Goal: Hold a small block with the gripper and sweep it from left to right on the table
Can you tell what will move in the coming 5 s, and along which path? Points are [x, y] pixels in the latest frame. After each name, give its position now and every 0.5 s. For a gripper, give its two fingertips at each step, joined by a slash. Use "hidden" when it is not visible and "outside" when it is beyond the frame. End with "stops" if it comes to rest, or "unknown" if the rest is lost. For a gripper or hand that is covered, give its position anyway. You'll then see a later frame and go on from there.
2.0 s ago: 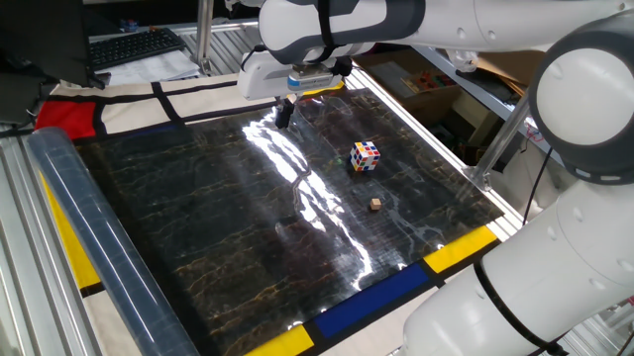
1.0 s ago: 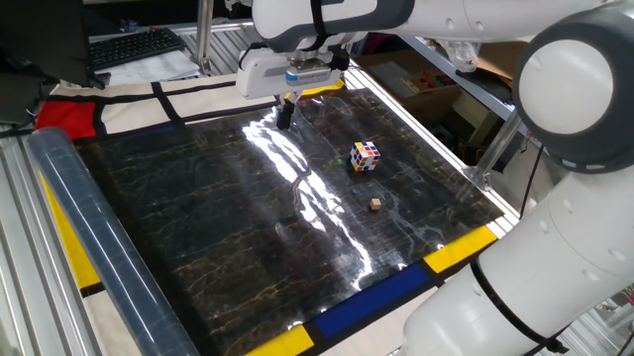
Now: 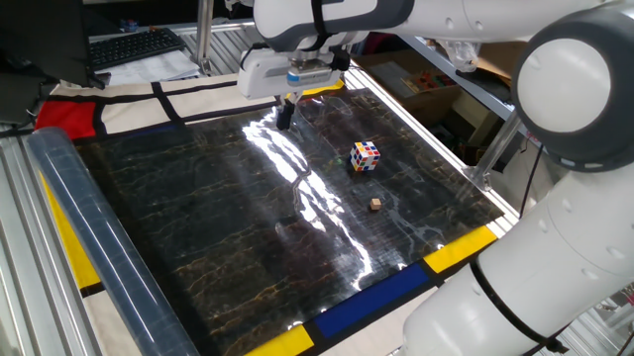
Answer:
gripper: [283, 129]/[280, 126] [284, 130]/[281, 127] [284, 132]/[282, 129] [286, 136]/[283, 133] [292, 143]/[289, 140] [303, 145]/[300, 142] [307, 147]/[304, 144] [308, 147]/[305, 144] [308, 148]/[305, 145] stops

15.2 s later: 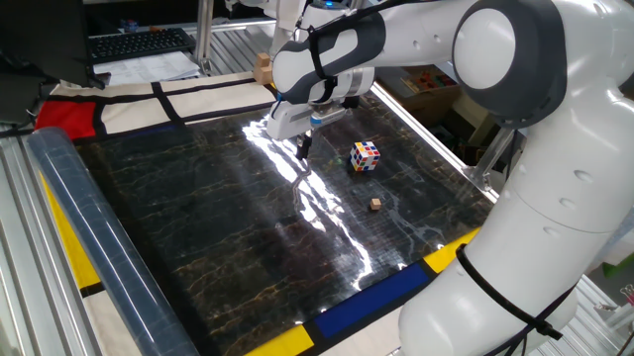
gripper: [302, 159]/[299, 156] [307, 157]/[304, 154] [315, 153]/[312, 150] [318, 150]/[315, 147] [319, 150]/[316, 147] [321, 149]/[318, 146] [333, 150]/[330, 147] [348, 154]/[345, 151] [358, 160]/[355, 157] [366, 166]/[363, 163] [374, 169]/[371, 166]

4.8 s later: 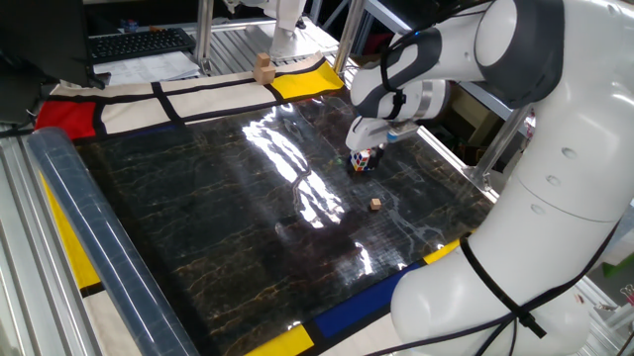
gripper: [373, 168]/[371, 165] [374, 171]/[371, 168] [375, 171]/[372, 169] [377, 172]/[374, 169] [381, 173]/[378, 170] [383, 173]/[380, 170] [375, 174]/[372, 171] [376, 178]/[373, 175] stops

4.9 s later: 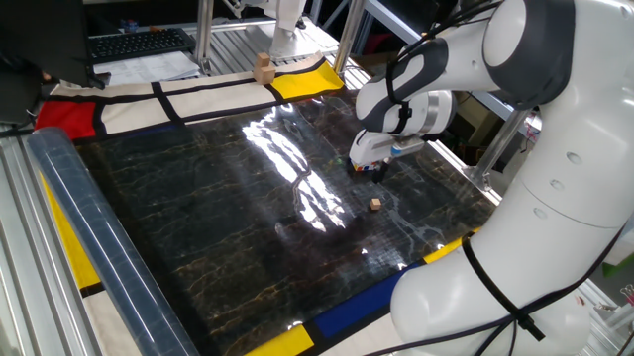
gripper: [377, 183]/[374, 180] [377, 182]/[374, 179] [377, 182]/[374, 179] [376, 186]/[373, 183] [376, 188]/[373, 185] [375, 189]/[372, 186] [375, 190]/[372, 187] [380, 191]/[377, 188] [381, 193]/[378, 190] [381, 195]/[378, 192] [379, 198]/[376, 195]

